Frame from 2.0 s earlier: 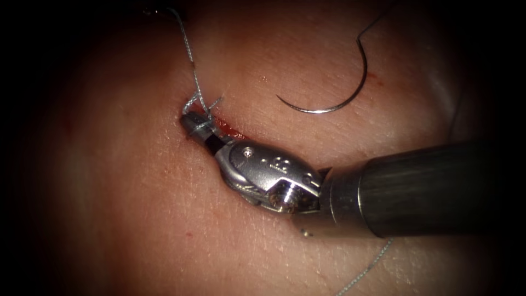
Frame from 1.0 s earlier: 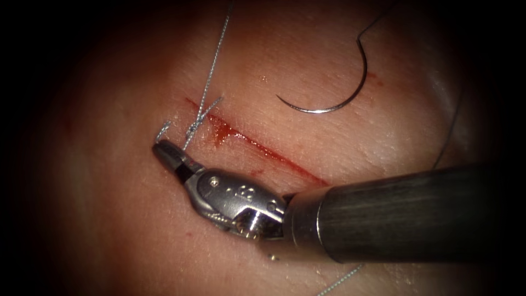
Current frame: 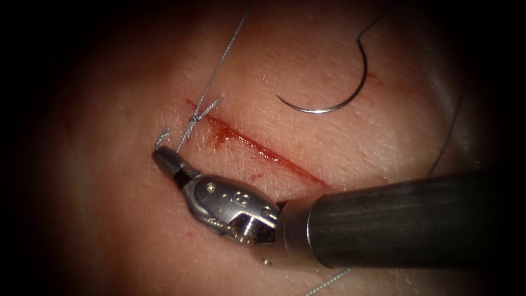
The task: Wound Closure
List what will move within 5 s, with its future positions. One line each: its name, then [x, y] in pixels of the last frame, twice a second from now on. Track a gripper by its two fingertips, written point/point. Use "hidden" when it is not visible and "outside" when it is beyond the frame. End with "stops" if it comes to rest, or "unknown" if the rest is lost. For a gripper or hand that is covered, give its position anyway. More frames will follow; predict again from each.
blue-grey suture thread: [208, 86] [209, 86] [205, 87] [191, 82] [186, 82] [184, 82] [182, 80] [189, 79] [211, 80] [190, 106] [106, 170]
short blue-grey suture tail: [158, 148] [157, 160] [162, 190] [170, 192] stops
right gripper: [159, 148]/[154, 153] [158, 160]/[149, 173] [169, 185]/[139, 236] [196, 147]/[164, 202] [203, 106]/[174, 151] [181, 80]/[151, 121] [165, 71]/[134, 110] [158, 73]/[129, 113] [168, 94]/[141, 136] [196, 123]/[171, 169] [251, 165]/[227, 217]

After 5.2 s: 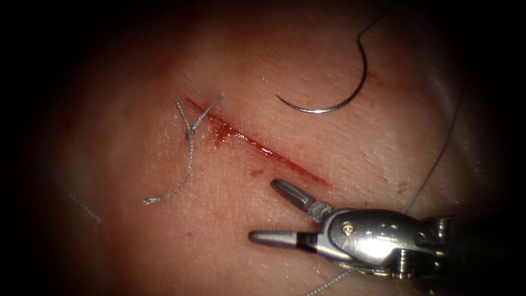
blue-grey suture thread: [72, 196] hidden hidden [122, 215] [92, 214] hidden [133, 183] [158, 176] [161, 166] [146, 159] [122, 153]
left gripper: outside outside outside [144, 174]/[133, 243] [112, 183]/[99, 256] outside [133, 138]/[131, 229] [153, 132]/[157, 215] [156, 124]/[159, 200] [137, 125]/[139, 200] [104, 124]/[106, 200]
right gripper: [273, 182]/[250, 236] [269, 183]/[245, 237] [271, 182]/[247, 236] [272, 182]/[248, 236] [270, 183]/[246, 238] [266, 186]/[241, 241] [256, 187]/[229, 247] [227, 197]/[201, 263] [176, 203]/[156, 269] [155, 212]/[144, 257] [158, 231]/[155, 242]

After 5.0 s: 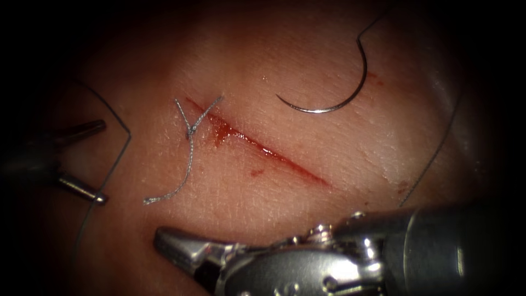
blue-grey suture thread: [122, 153] [139, 154] [157, 155] [175, 156] [165, 172] [157, 186] [156, 189] [150, 192] [132, 188] [113, 183] [110, 183]
short blue-grey suture tail: [171, 194] [171, 194] [171, 194] [171, 194] [171, 194] [171, 194] [171, 196] [168, 199] [158, 179] [146, 141] [143, 130]
left gripper: [104, 124]/[106, 200] [104, 122]/[104, 197] [103, 119]/[103, 194] [103, 117]/[101, 192] [146, 130]/[147, 205] [180, 143]/[184, 215] [180, 170]/[186, 216] [171, 194]/[175, 213] [155, 182]/[154, 186] [140, 143]/[139, 148] [137, 132]/[136, 137]
right gripper: [158, 231]/[155, 242] [155, 226]/[152, 237] [152, 221]/[149, 232] [149, 215]/[145, 228] outside outside outside outside outside [236, 145]/[213, 206] [169, 104]/[152, 156]

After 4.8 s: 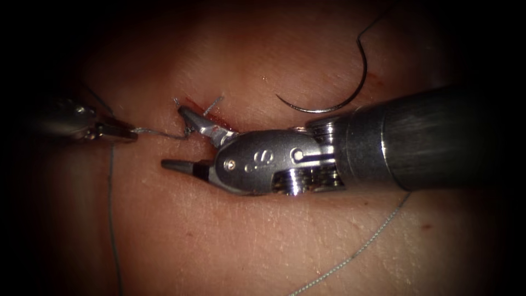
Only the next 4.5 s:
blue-grey suture thread: [110, 183] [109, 183] [107, 183] [98, 183] [61, 187] [43, 191] hidden hidden [143, 174] [124, 178]
short blue-grey suture tail: [143, 130] [143, 131] [149, 127] [142, 127] [109, 141] [90, 156] hidden [76, 158] [150, 140] [131, 144]
left gripper: [137, 132]/[136, 137] [137, 132]/[136, 137] [135, 133]/[134, 139] [127, 137]/[126, 142] [95, 152]/[94, 157] [76, 167]/[76, 172] outside [54, 152]/[65, 230] [150, 113]/[162, 200] [131, 122]/[143, 191]
right gripper: [180, 109]/[161, 163] [153, 97]/[137, 147] [136, 109]/[130, 134] [127, 117]/[127, 130] [210, 159]/[194, 213] [254, 182]/[236, 237] [262, 188]/[244, 243] [305, 164]/[284, 224] [338, 104]/[311, 167] [367, 110]/[341, 169]

